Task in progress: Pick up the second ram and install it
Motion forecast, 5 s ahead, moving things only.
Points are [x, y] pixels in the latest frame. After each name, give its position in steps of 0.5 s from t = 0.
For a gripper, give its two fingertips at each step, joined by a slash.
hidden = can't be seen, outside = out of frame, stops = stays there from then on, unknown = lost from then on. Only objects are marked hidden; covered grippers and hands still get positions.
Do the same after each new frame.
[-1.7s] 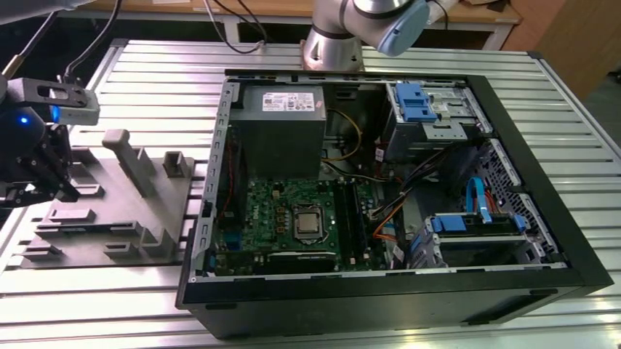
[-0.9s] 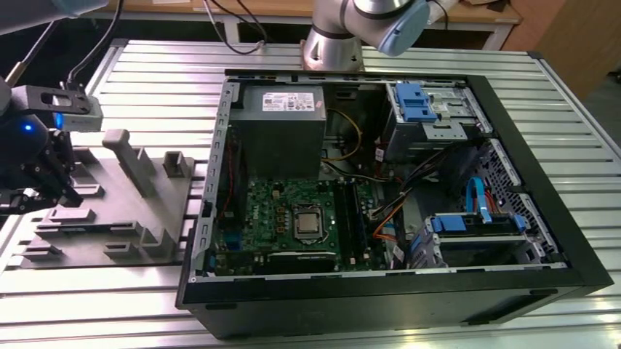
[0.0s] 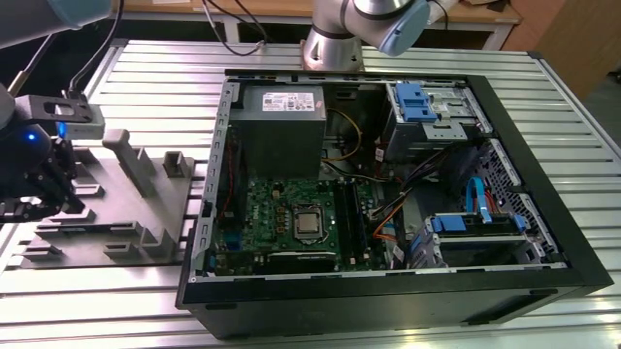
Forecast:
gripper: [83, 219]/[83, 219] [84, 221]/[84, 221] [84, 222]/[84, 222] [84, 222]/[84, 222] [85, 223]/[85, 223] [86, 224]/[86, 224] [85, 225]/[85, 225] [83, 227]/[83, 227] stops

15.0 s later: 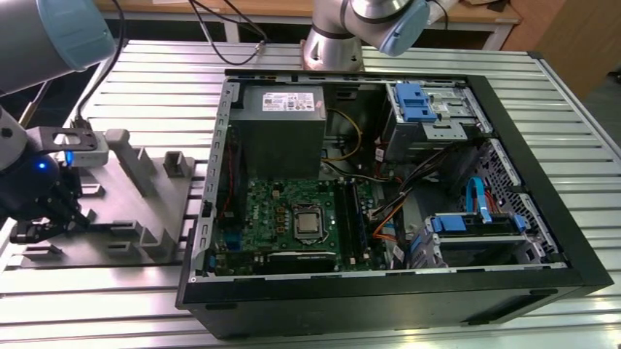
RAM stick: [87, 230] [86, 229] [85, 228] [84, 227] [83, 226] [80, 224] [75, 220] [71, 216] [67, 211] [62, 206] [57, 200]
gripper: [89, 235]/[89, 236] [88, 234]/[88, 235] [88, 234]/[88, 235] [88, 234]/[88, 235] [87, 233]/[87, 234] [85, 231]/[84, 232] [80, 227]/[80, 228] [76, 223]/[76, 224] [72, 219]/[72, 220] [67, 215]/[67, 216] [61, 209]/[61, 210]

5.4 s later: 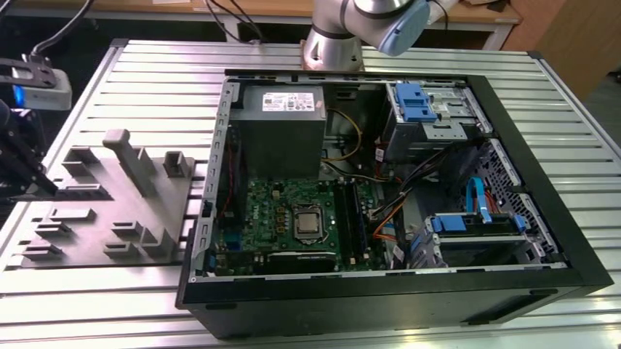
RAM stick: [53, 195] [47, 187] [41, 180] [34, 172] [27, 163] [19, 155] [12, 146] [5, 139] [3, 134] stops
gripper: [57, 204]/[56, 205] [51, 198]/[50, 199] [43, 190]/[42, 191] [35, 183]/[34, 184] [28, 176]/[27, 177] [20, 168]/[20, 170] [11, 160]/[10, 161] [1, 151]/[0, 152] outside stops

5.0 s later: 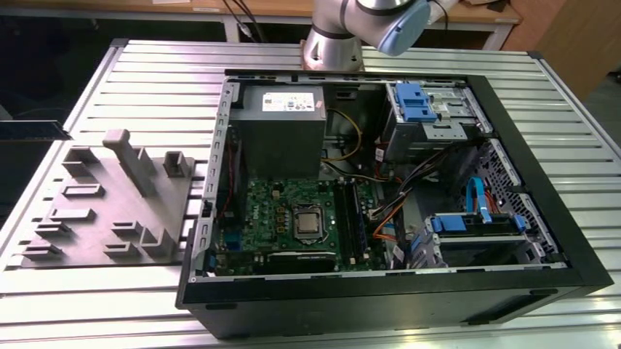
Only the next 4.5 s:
RAM stick: [2, 131] [16, 131] [34, 131] [55, 131] [77, 131] [99, 131] [121, 131] [143, 131] [165, 131] [187, 131]
gripper: outside [6, 142]/[5, 143] [26, 142]/[25, 143] [48, 141]/[48, 142] [71, 141]/[71, 142] [94, 141]/[93, 142] [116, 140]/[116, 141] [138, 140]/[137, 141] [159, 140]/[158, 141] [180, 139]/[179, 140]

